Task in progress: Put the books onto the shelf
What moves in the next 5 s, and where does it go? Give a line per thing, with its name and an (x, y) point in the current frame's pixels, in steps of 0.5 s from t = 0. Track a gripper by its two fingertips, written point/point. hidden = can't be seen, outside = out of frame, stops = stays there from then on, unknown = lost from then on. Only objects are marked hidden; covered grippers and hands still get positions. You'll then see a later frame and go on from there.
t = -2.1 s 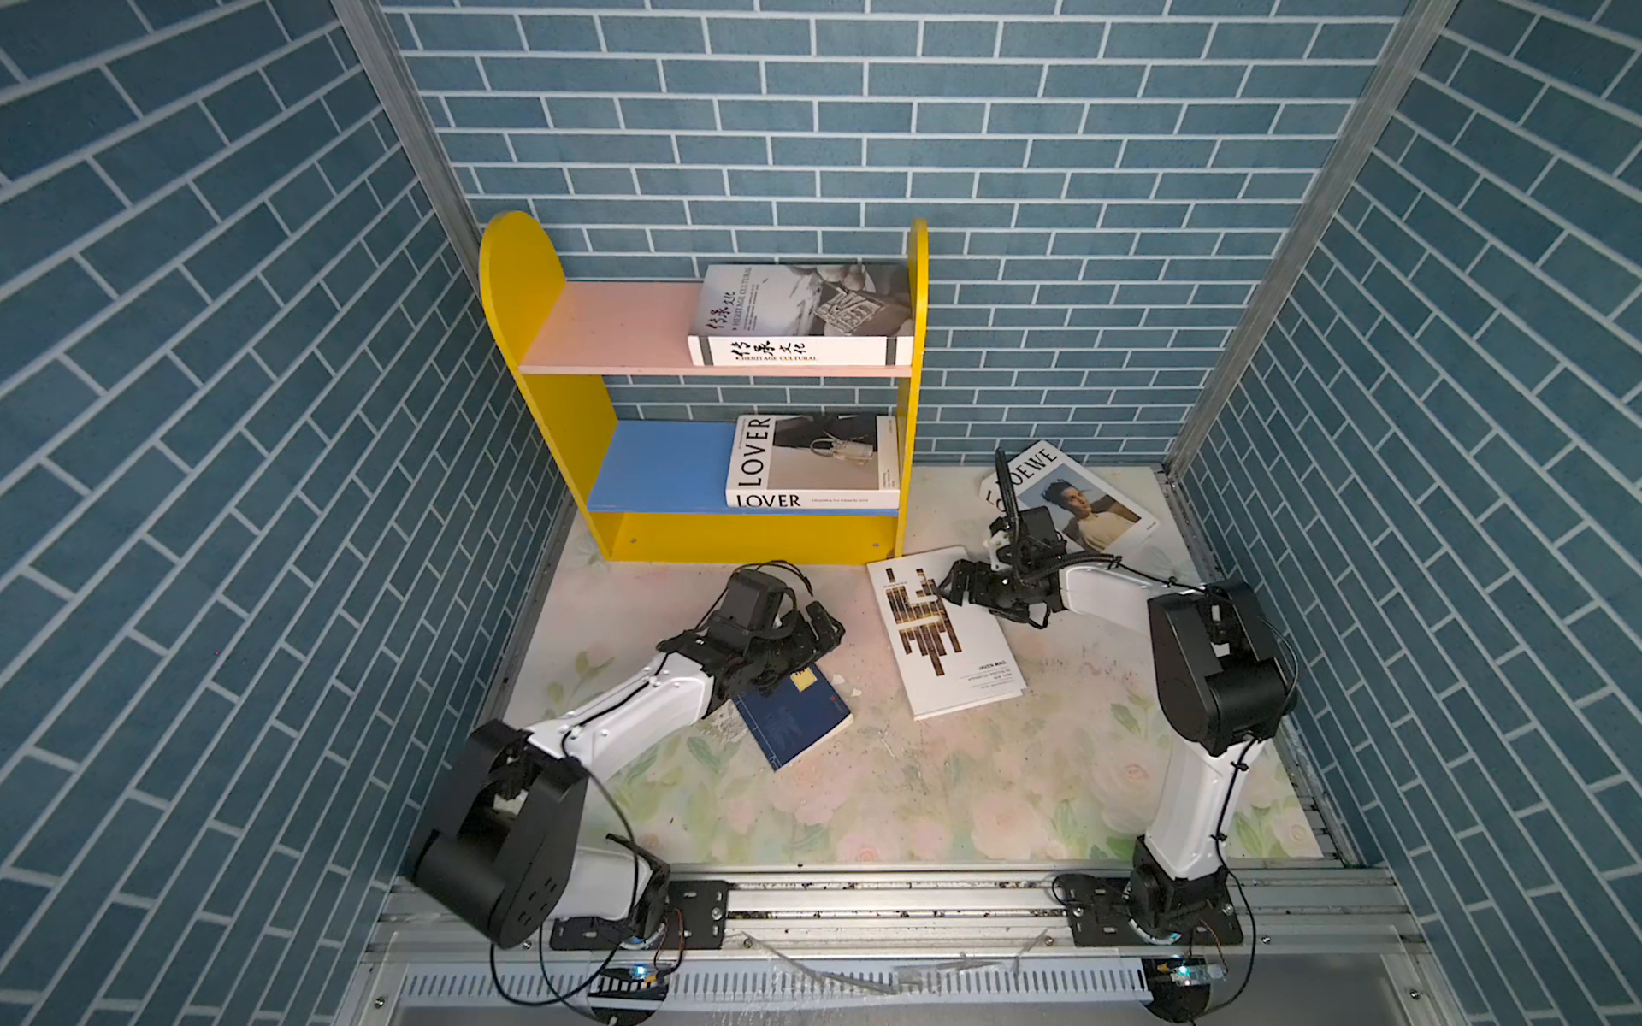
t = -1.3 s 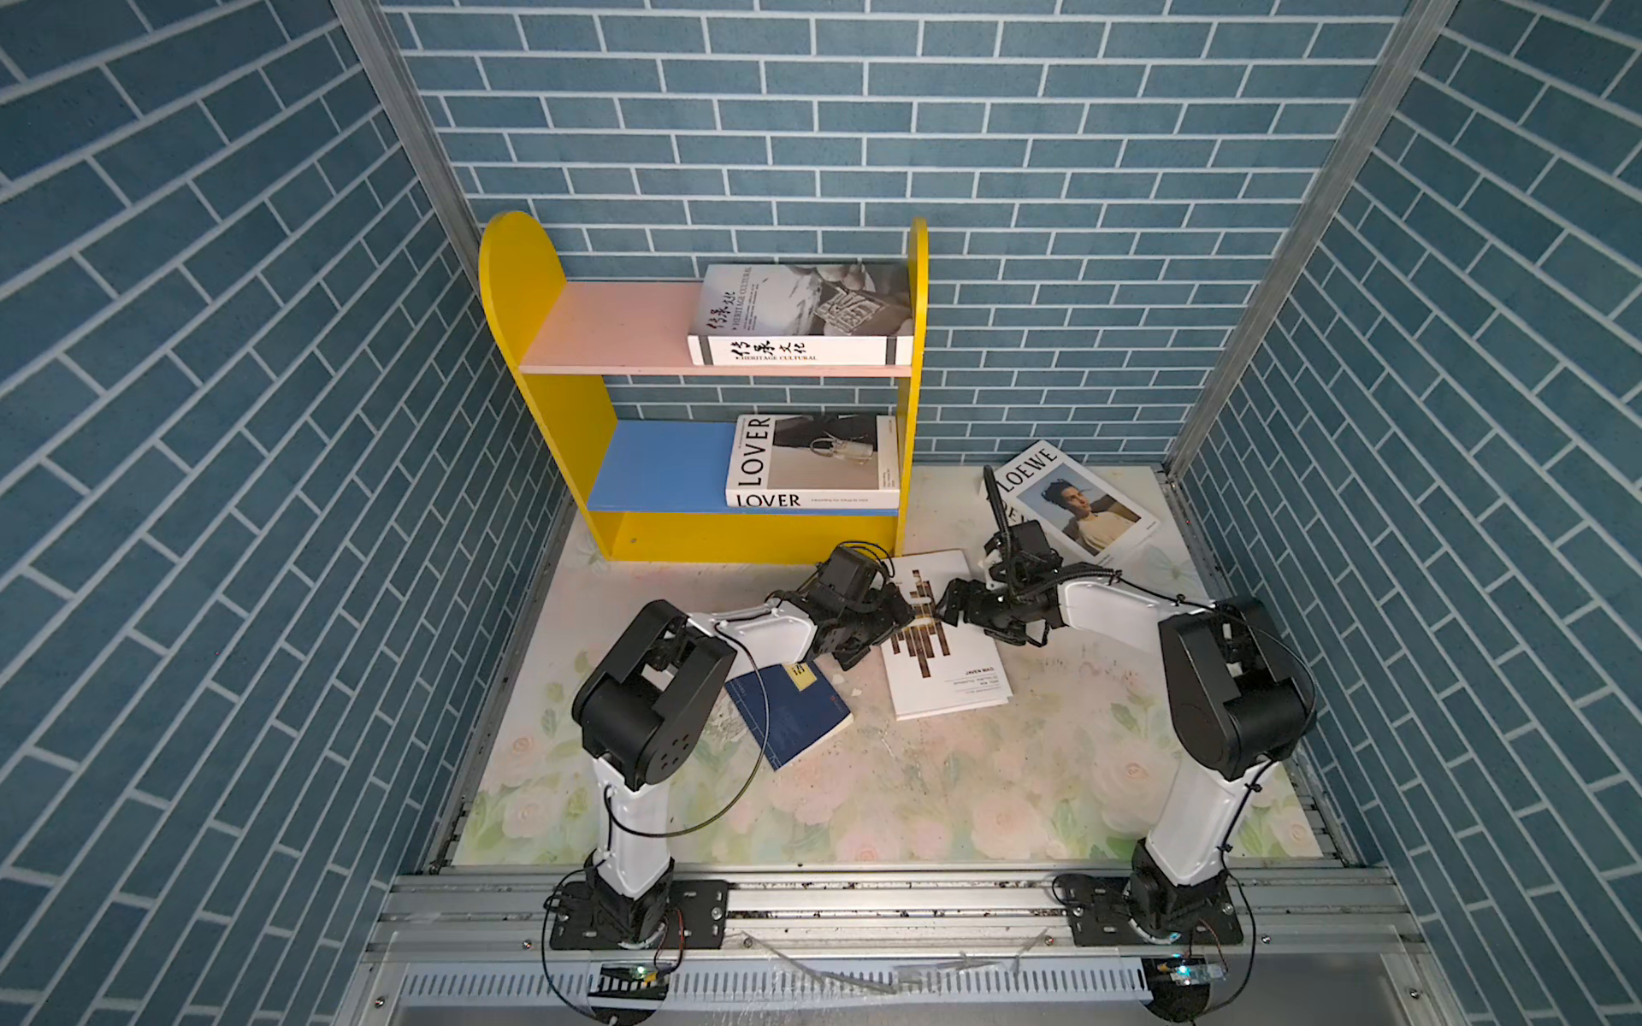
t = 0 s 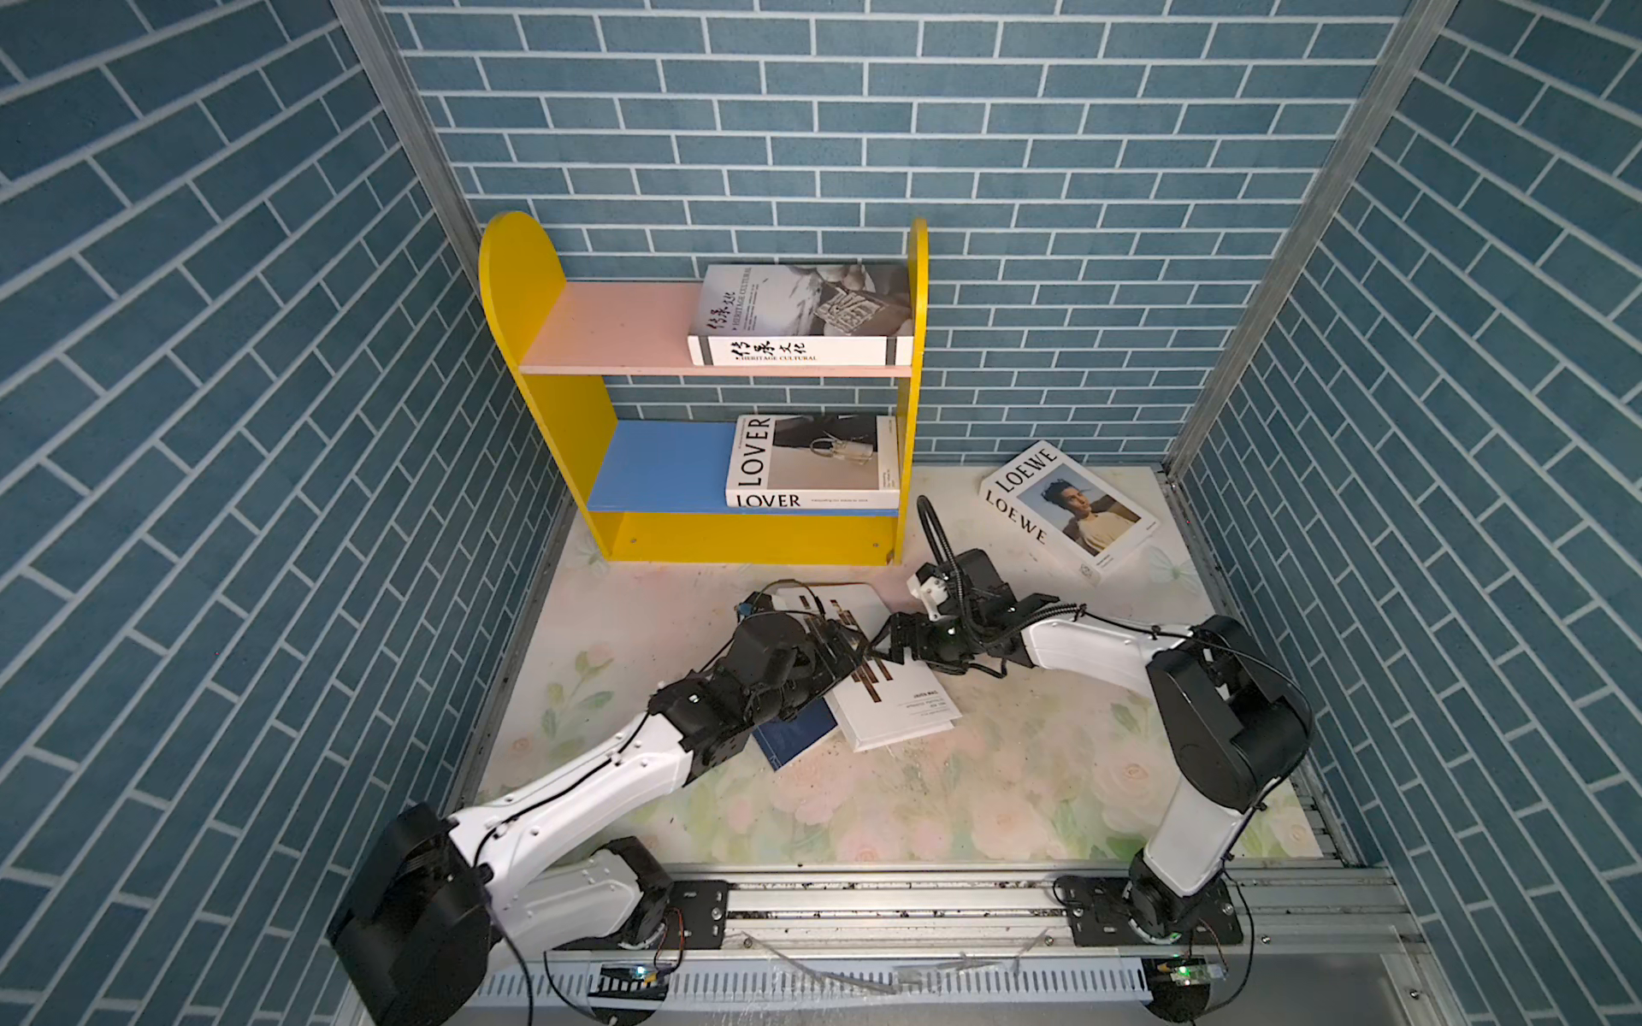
white book with brown bar pattern: (870, 667) (851, 684) (851, 685) (857, 676) (860, 667) (851, 669) (840, 629) (817, 525) (759, 272) (721, 203) (752, 192)
robot's left gripper: (821, 677)/(866, 640) (750, 739)/(793, 692) (783, 711)/(823, 669) (815, 678)/(849, 647) (825, 653)/(845, 634) (814, 665)/(824, 655) (807, 626)/(818, 620) (779, 528)/(791, 527) (727, 298)/(733, 287) (706, 233)/(709, 218) (744, 223)/(748, 208)
robot's right gripper: (869, 651)/(911, 661) (859, 654)/(903, 663) (854, 648)/(896, 657) (844, 644)/(884, 654) (839, 633)/(876, 644) (839, 634)/(876, 645) (910, 535)/(949, 551) (1001, 495)/(1060, 509) (998, 358)/(1054, 370) (974, 299)/(1027, 312) (941, 219)/(999, 232)

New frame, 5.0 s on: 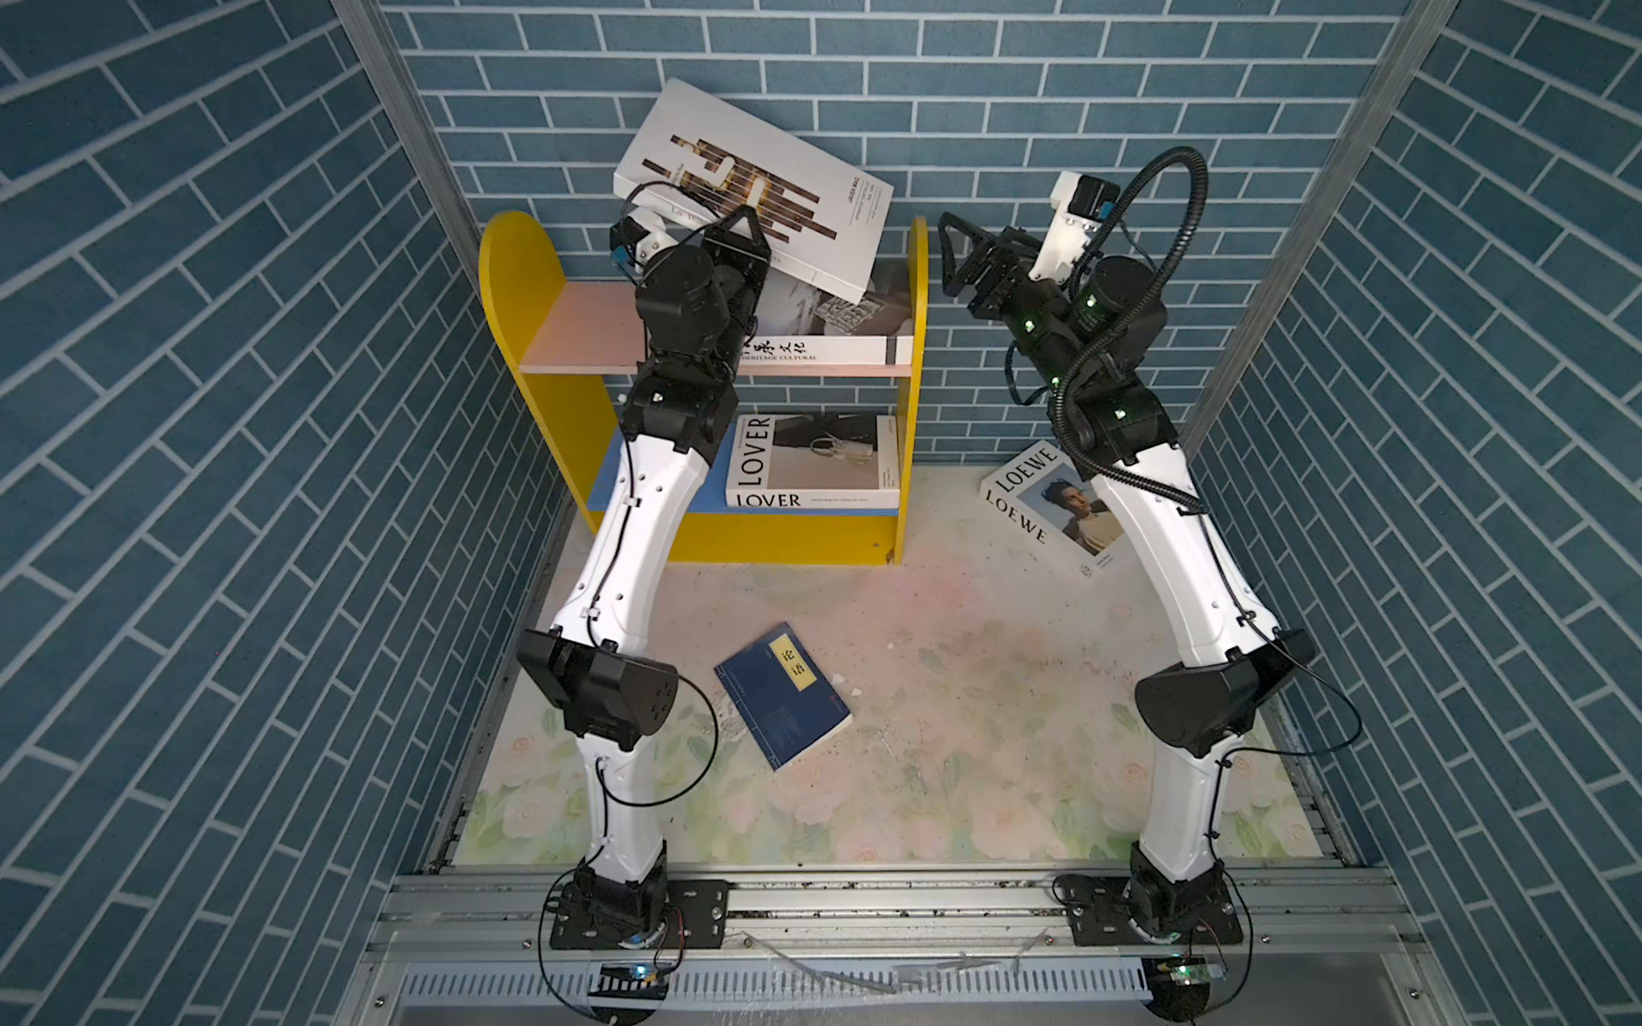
white book with brown bar pattern: (752, 192) (768, 211) (784, 229) (795, 253) (794, 270) stops
robot's left gripper: (744, 223)/(748, 208) (776, 248)/(781, 233) (790, 260)/(795, 246) (806, 285)/(814, 264) (819, 302)/(840, 257) (810, 300)/(838, 249) (663, 306)/(695, 268) (684, 322)/(709, 290) (685, 313)/(714, 289) (683, 302)/(710, 285) (692, 296)/(710, 285)
robot's right gripper: (941, 219)/(999, 232) (915, 241)/(977, 257) (906, 254)/(968, 269) (898, 267)/(959, 282) (899, 281)/(961, 297) (906, 297)/(968, 313) (924, 291)/(991, 302) (915, 310)/(982, 317) (910, 317)/(978, 324) stops

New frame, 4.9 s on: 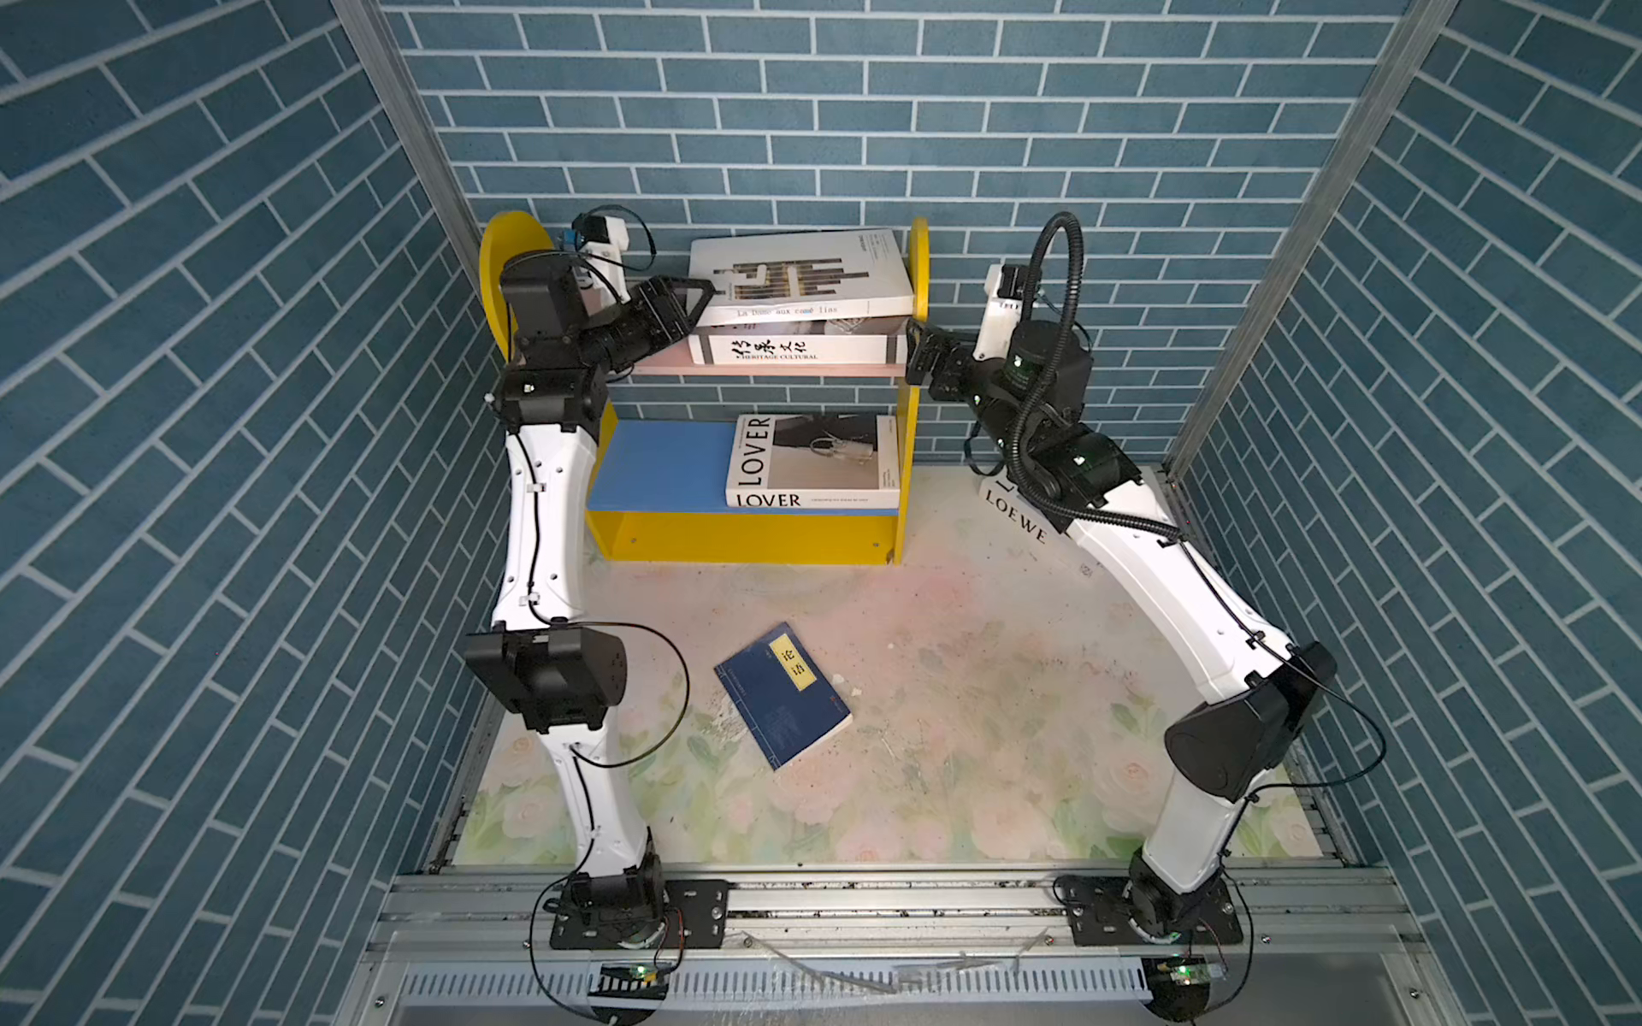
white book with brown bar pattern: (798, 277) (795, 272) (791, 264) (786, 256) (775, 255) (762, 262) (753, 271) (757, 267) (775, 283) stops
robot's left gripper: (692, 298)/(712, 286) (690, 286)/(701, 278) (692, 297)/(696, 293) (685, 286)/(686, 284) (672, 294)/(672, 293) (651, 302)/(651, 301) (637, 295)/(637, 294) (639, 298)/(639, 297) (652, 298)/(651, 295) (653, 314)/(653, 295) (672, 376)/(687, 331)
robot's right gripper: (908, 323)/(979, 329) (909, 337)/(979, 342) (923, 336)/(994, 343) (926, 331)/(998, 339) (927, 317)/(999, 324) (923, 313)/(995, 319) (916, 307)/(988, 313) (904, 298)/(975, 301) (888, 293)/(958, 295) (883, 292)/(953, 293) (882, 319)/(950, 320)

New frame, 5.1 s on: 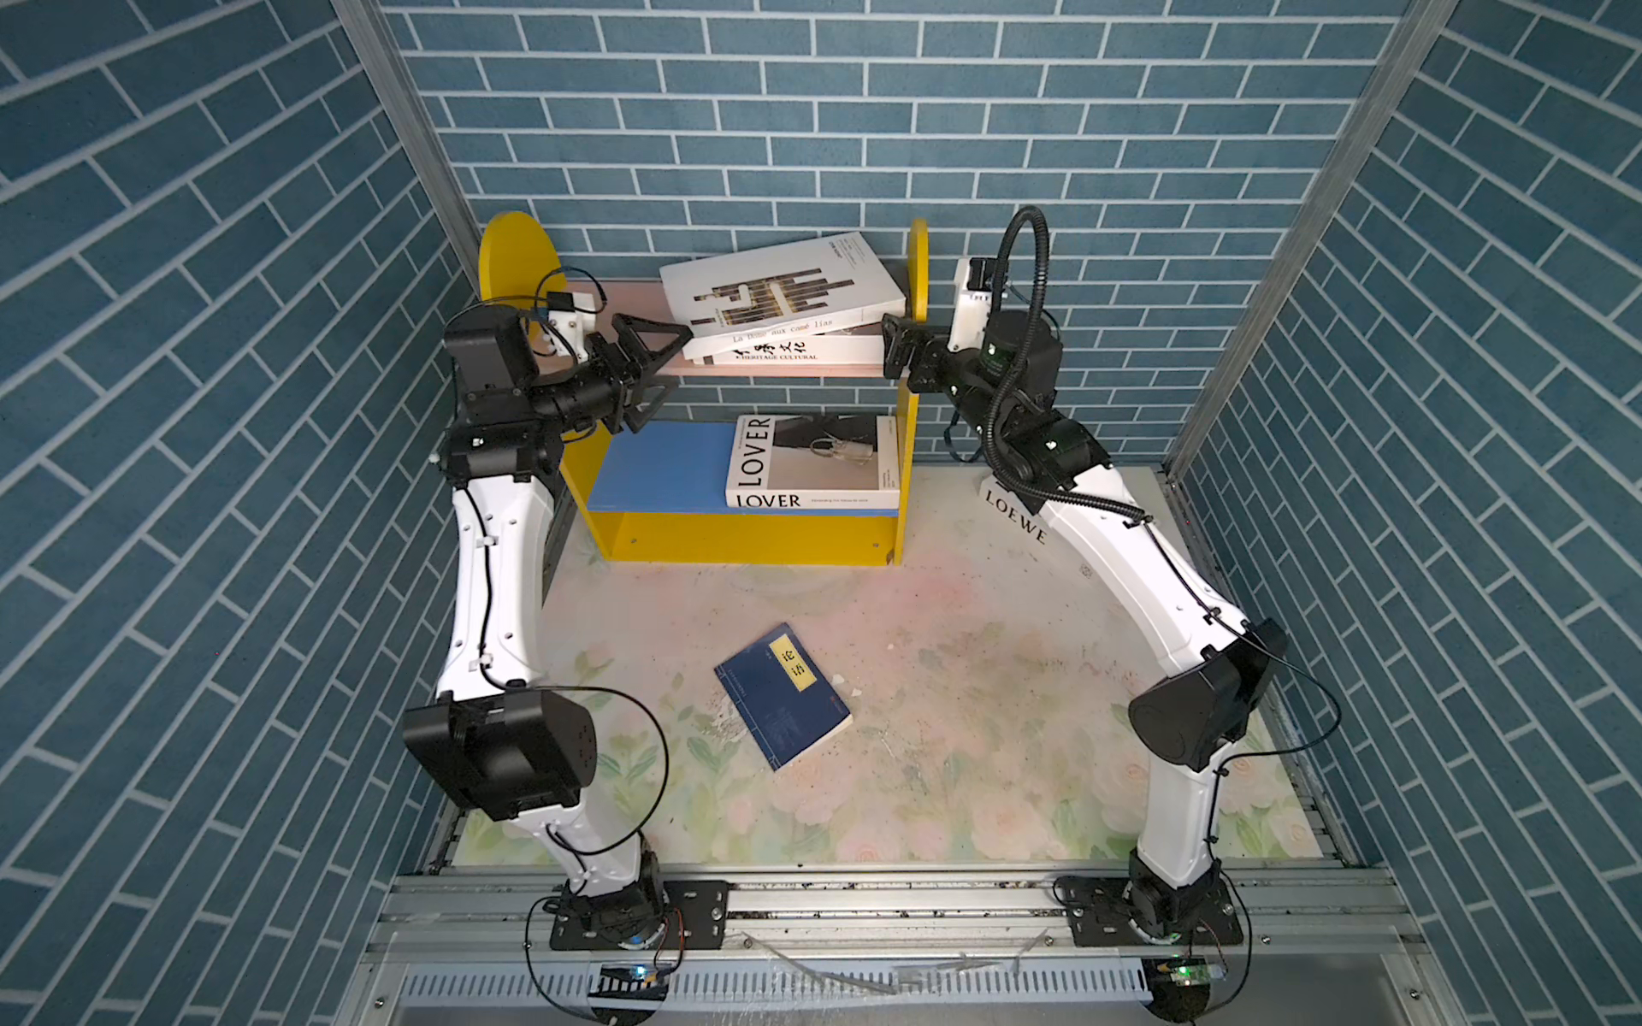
white book with brown bar pattern: (783, 292) (783, 292) (777, 277) (770, 251) (776, 266) (782, 281) (783, 292) (785, 286) (786, 278) (787, 269) (796, 262)
robot's left gripper: (675, 378)/(688, 331) (693, 357)/(694, 316) (707, 336)/(706, 319) (690, 309)/(687, 293) (680, 312)/(677, 296) (700, 328)/(697, 312) (698, 325)/(695, 299) (695, 309)/(695, 282) (706, 304)/(708, 281) (701, 288)/(702, 268) (713, 289)/(713, 272)
robot's right gripper: (883, 318)/(951, 319) (900, 316)/(970, 317) (906, 318)/(977, 320) (908, 319)/(979, 321) (900, 307)/(971, 304) (899, 259)/(972, 257) (871, 276)/(941, 273) (870, 292)/(940, 289) (887, 276)/(959, 273) stops

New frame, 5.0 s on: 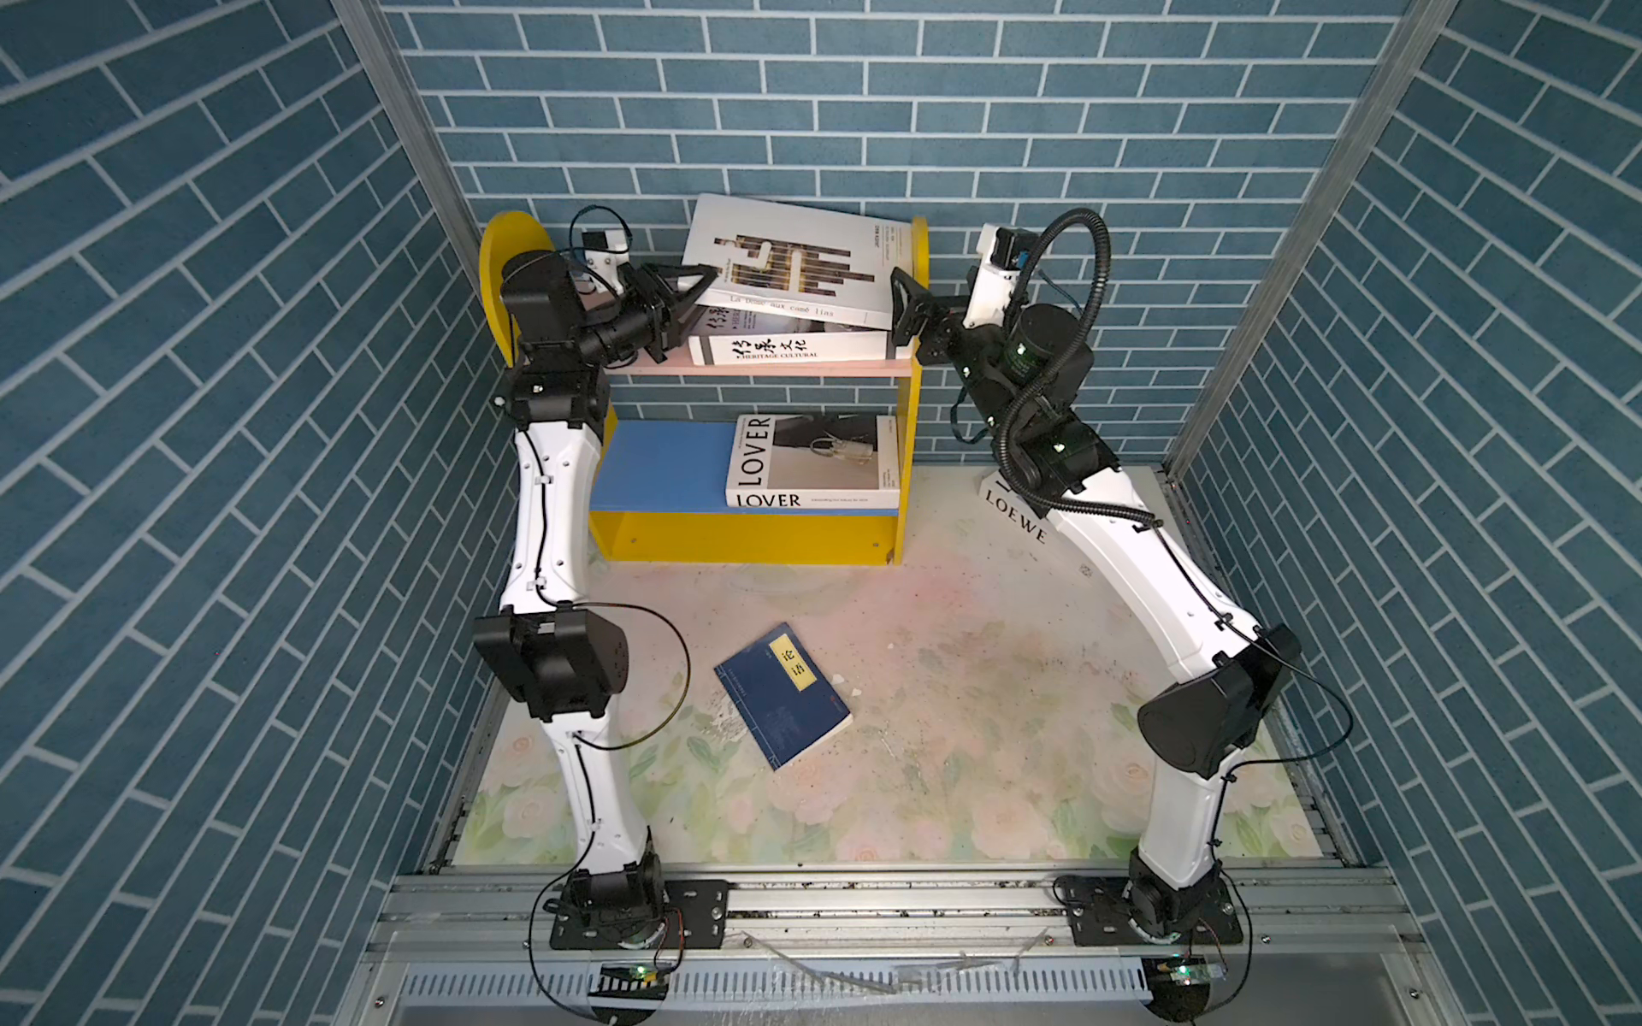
robot's left gripper: (712, 288)/(712, 271) (716, 297)/(717, 272) (711, 304)/(717, 268) (701, 321)/(720, 277) (679, 342)/(715, 297) (669, 344)/(718, 318) (662, 342)/(714, 337) (670, 338)/(713, 334) (680, 328)/(712, 325) stops
robot's right gripper: (892, 273)/(965, 271) (894, 272)/(967, 271) (895, 269)/(968, 268) (889, 269)/(962, 268) (885, 275)/(956, 271) (879, 321)/(945, 305) (885, 314)/(951, 298) (880, 323)/(941, 307) (884, 320)/(935, 309) stops

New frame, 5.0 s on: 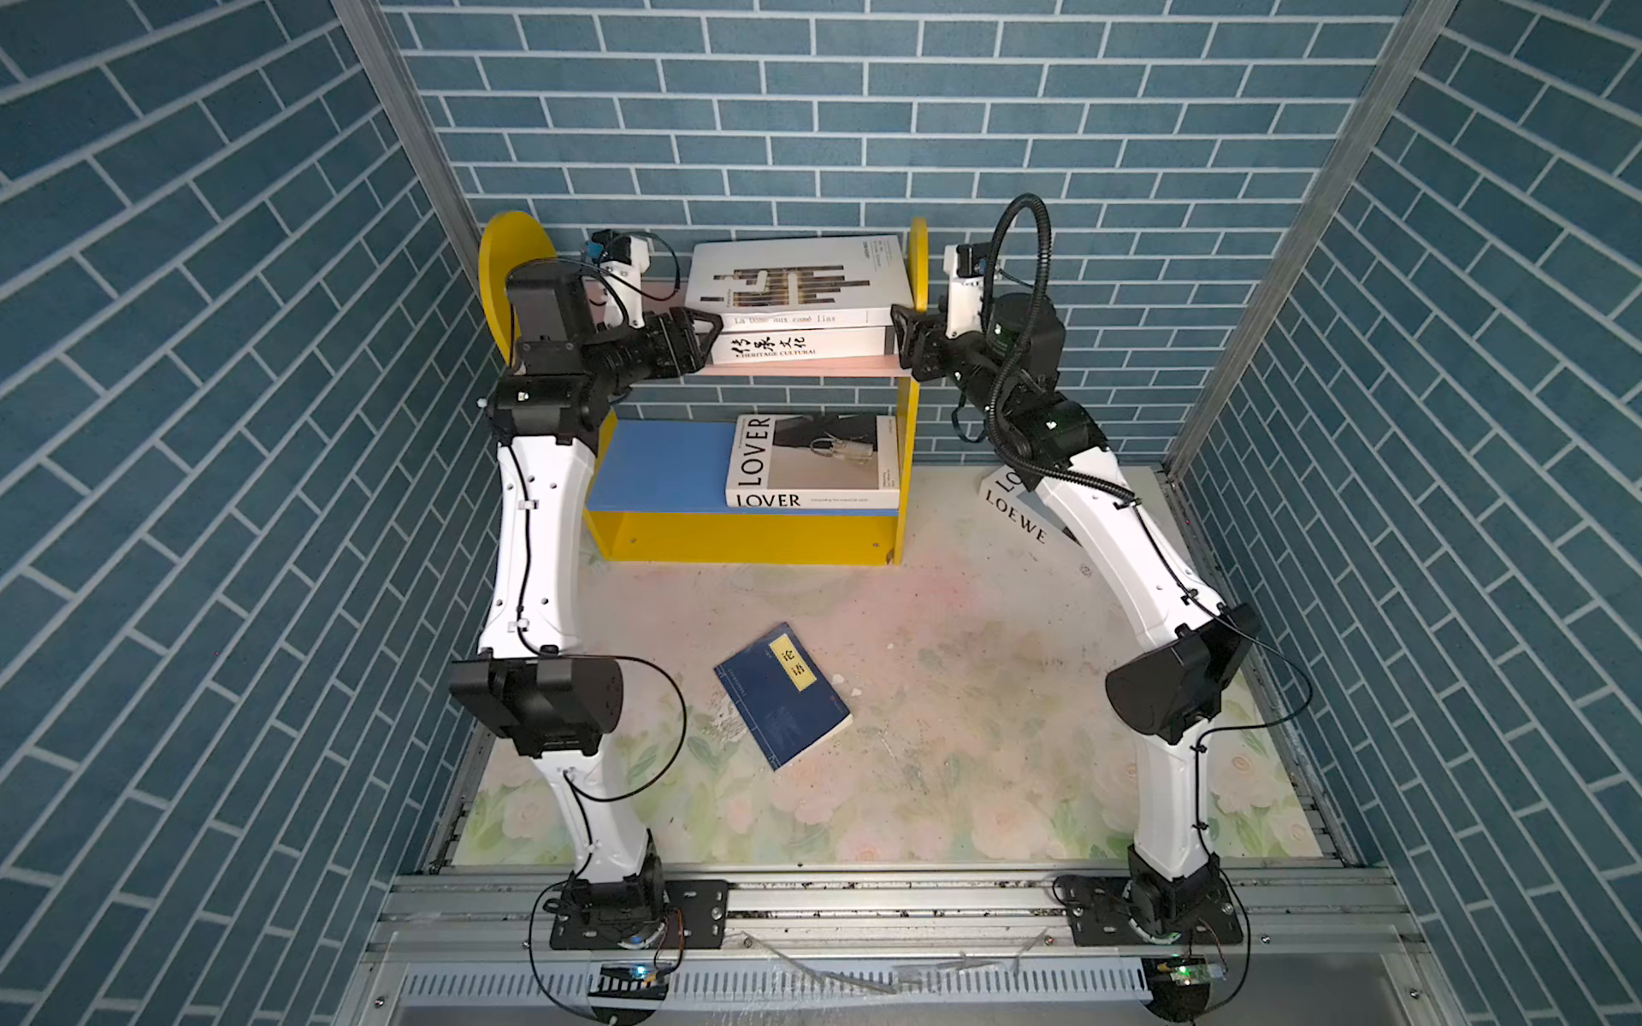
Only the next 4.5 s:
robot's left gripper: (681, 325)/(720, 321) (649, 285)/(672, 253) (668, 292)/(674, 251) (698, 290)/(701, 250) (702, 283)/(702, 243) (682, 304)/(697, 261) (665, 317)/(695, 276) (696, 405)/(748, 390) (844, 540)/(912, 548) (854, 562)/(925, 579)
robot's right gripper: (890, 309)/(936, 301) (889, 309)/(938, 301) (886, 316)/(949, 306) (940, 296)/(1012, 294) (946, 309)/(1019, 308) (956, 323)/(1030, 323) (993, 327)/(1074, 334) (1093, 367)/(1166, 390) (1107, 436)/(1168, 462) (1115, 456)/(1167, 482)

